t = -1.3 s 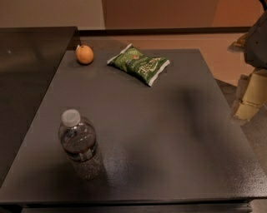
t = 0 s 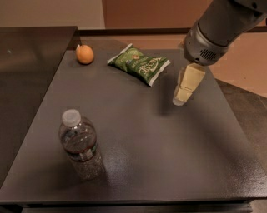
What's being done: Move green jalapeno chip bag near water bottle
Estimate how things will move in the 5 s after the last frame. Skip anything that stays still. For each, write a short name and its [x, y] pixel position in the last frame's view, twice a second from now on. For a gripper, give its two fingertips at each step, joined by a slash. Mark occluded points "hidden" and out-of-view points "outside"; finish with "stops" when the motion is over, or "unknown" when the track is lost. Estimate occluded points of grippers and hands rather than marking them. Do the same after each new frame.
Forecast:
green jalapeno chip bag: [139, 65] [139, 65] [139, 65] [136, 64] [134, 62] [133, 62] [136, 65] [135, 70] [133, 79] [123, 95] [112, 111]
robot gripper: [178, 103]/[179, 47] [157, 97]/[163, 50] [137, 91]/[147, 54] [137, 86]/[144, 60] [136, 80]/[141, 65] [138, 77]/[141, 70] [142, 78]/[144, 72] [145, 83]/[147, 77] [147, 92]/[147, 85] [138, 107]/[138, 100] [127, 123]/[127, 114]

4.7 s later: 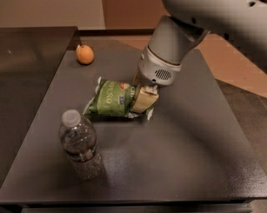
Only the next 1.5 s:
green jalapeno chip bag: [119, 100] [109, 114] [104, 119] [102, 122]
robot gripper: [136, 112]/[135, 104] [124, 125]/[124, 117] [120, 130]/[120, 121] [120, 133]/[119, 122]

